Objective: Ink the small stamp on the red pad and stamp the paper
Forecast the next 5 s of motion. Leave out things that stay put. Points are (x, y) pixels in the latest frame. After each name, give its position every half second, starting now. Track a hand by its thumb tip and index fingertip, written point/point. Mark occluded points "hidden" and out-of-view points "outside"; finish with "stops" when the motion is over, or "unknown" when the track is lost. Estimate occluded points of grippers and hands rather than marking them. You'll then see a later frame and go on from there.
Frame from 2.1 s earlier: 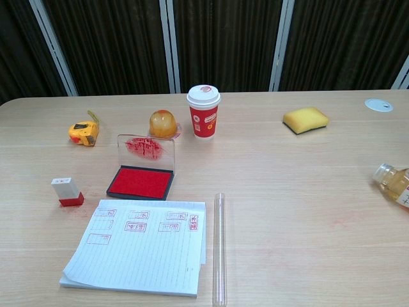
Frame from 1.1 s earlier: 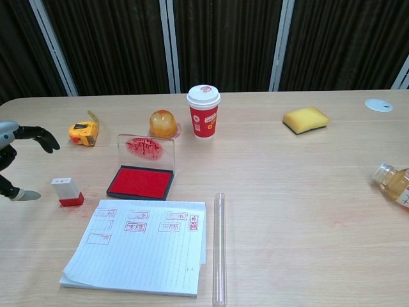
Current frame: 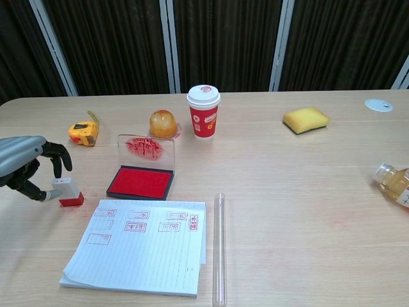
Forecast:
small white and red stamp: (68, 192) (68, 192) (69, 191) (68, 191) (87, 173) (111, 165) (124, 167) (131, 171) (132, 174) (131, 173) (126, 165)
left robot hand: (61, 192)/(70, 170) (66, 189)/(70, 174) (68, 187)/(70, 177) (68, 187)/(68, 178) (84, 169)/(84, 160) (108, 161)/(109, 151) (124, 162)/(124, 153) (132, 167)/(130, 158) (134, 174)/(133, 163) (133, 174)/(133, 161) (127, 164)/(127, 152)

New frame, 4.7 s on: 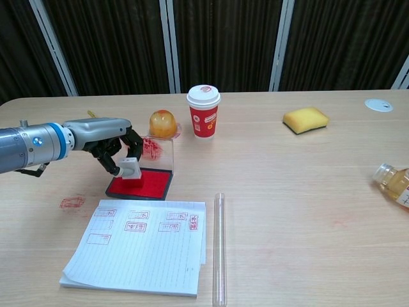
small white and red stamp: (131, 172) (122, 160) (96, 188) (110, 220) (121, 224) (125, 226) (128, 230) (130, 232) (130, 233) (130, 233) (130, 219)
left robot hand: (133, 172)/(132, 160) (123, 159)/(123, 146) (98, 190)/(97, 174) (112, 222)/(110, 206) (122, 226)/(121, 210) (126, 228)/(125, 212) (129, 233)/(128, 217) (131, 236)/(130, 220) (132, 237)/(131, 222) (132, 237)/(130, 221) (133, 224)/(131, 207)

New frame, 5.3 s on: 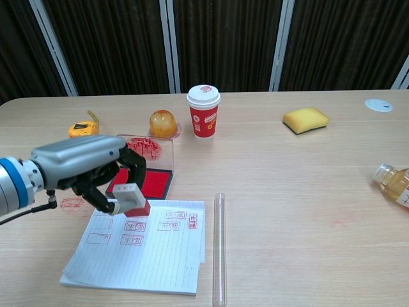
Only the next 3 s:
small white and red stamp: (132, 200) (101, 165) (85, 174) (80, 188) (78, 192) stops
left robot hand: (135, 204)/(133, 187) (105, 167)/(102, 151) (88, 175)/(85, 162) (82, 190)/(80, 177) (79, 195)/(83, 182) (77, 197)/(89, 174) (52, 165)/(73, 113)

